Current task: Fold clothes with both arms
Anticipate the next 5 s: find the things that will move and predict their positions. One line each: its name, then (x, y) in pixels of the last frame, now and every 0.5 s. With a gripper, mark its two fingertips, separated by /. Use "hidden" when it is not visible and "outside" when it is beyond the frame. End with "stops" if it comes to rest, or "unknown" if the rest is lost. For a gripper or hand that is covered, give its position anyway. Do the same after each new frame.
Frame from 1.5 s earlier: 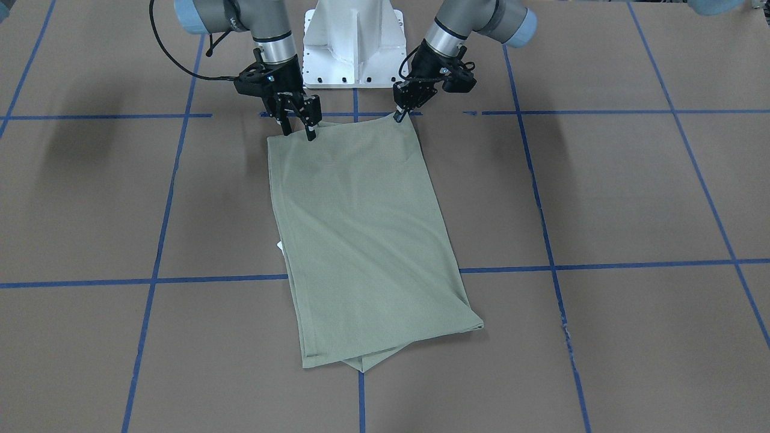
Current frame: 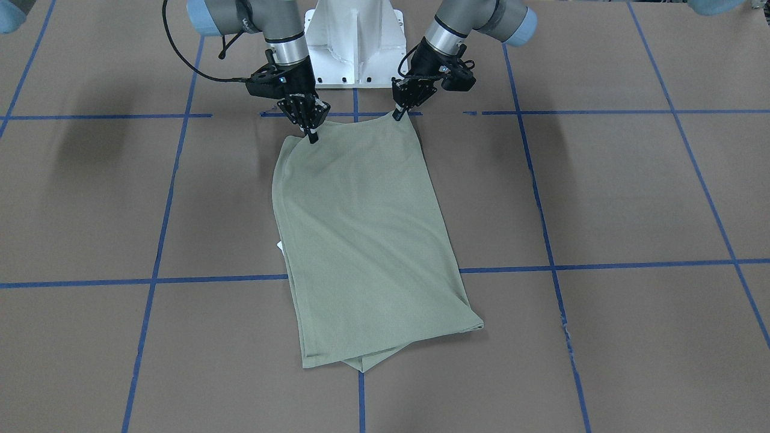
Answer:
sage green shirt: (365, 245) (366, 227) (367, 208) (369, 197) (374, 207) (378, 215) (380, 219) (382, 224) stops
robot's left gripper: (397, 110)/(396, 110) (401, 38)/(399, 38) (399, 50)/(397, 50) (412, 137)/(410, 137) (443, 192)/(442, 192) (458, 218)/(456, 218) (455, 237)/(453, 237) (464, 247)/(457, 247) (480, 239)/(441, 234) (486, 238)/(443, 231) (486, 238)/(443, 230)
robot's right gripper: (313, 136)/(312, 136) (303, 67)/(301, 66) (306, 79)/(305, 79) (318, 170)/(316, 169) (325, 206)/(324, 206) (330, 228)/(328, 227) (330, 241)/(328, 240) (339, 254)/(325, 249) (356, 246)/(314, 238) (374, 216)/(332, 211) (356, 241)/(315, 234)

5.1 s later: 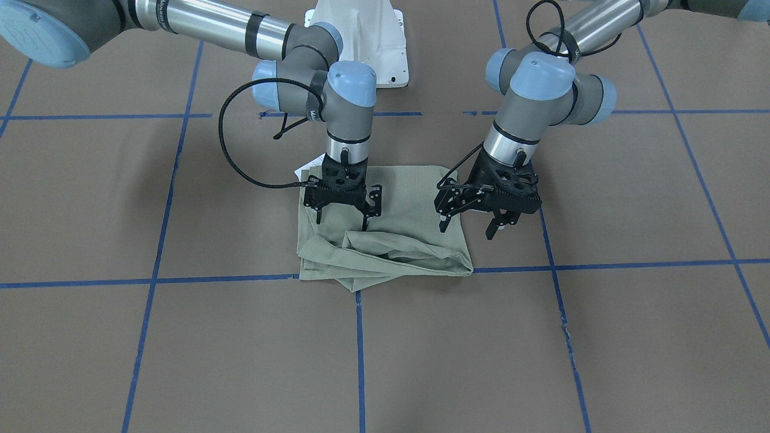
robot's left gripper: (486, 238)/(443, 230) (486, 237)/(444, 230) (484, 236)/(442, 231) (474, 241)/(432, 239) (493, 284)/(449, 287) (543, 318)/(495, 319) (589, 269)/(534, 261) (747, 226)/(680, 210) outside outside outside
robot's right gripper: (352, 248)/(311, 240) (298, 318)/(251, 304) (326, 314)/(276, 303) (334, 307)/(284, 299) (333, 307)/(283, 299) (326, 302)/(275, 296) (231, 295)/(173, 299) (31, 265)/outside outside outside outside

